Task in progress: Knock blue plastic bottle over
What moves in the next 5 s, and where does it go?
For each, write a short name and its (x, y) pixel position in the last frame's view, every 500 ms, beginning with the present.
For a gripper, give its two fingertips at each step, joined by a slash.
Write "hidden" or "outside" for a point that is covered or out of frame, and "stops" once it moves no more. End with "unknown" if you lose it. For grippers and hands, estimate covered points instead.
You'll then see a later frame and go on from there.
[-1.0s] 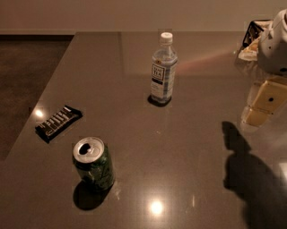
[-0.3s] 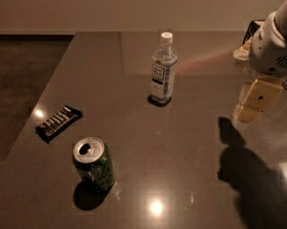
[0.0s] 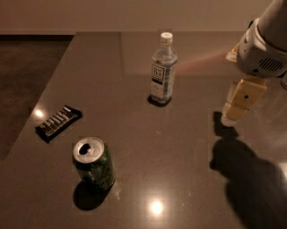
clear plastic bottle with white cap: (163, 72) (163, 72) (163, 71) (160, 70) (160, 68) (161, 66) (161, 66) (161, 66) (161, 66) (161, 66) (163, 64)
robot gripper: (227, 124)/(226, 107) (204, 119)/(204, 102) (178, 112)/(184, 93) (156, 102)/(168, 82) (152, 92)/(165, 73) (152, 84)/(165, 66) (152, 81)/(165, 63) (153, 78)/(164, 60) (154, 75)/(163, 59) (155, 73)/(160, 63) (158, 73)/(162, 62)

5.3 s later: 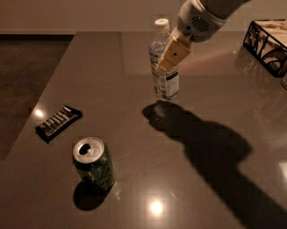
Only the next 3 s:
clear plastic bottle with white cap: (164, 63) (190, 65) (206, 70) (215, 81) (219, 98) (217, 106) (214, 111)
robot gripper: (159, 73)/(163, 62) (184, 75)/(185, 64) (201, 80)/(201, 69) (210, 90)/(209, 79) (213, 107)/(211, 94) (212, 115)/(210, 103) (209, 123)/(207, 110)

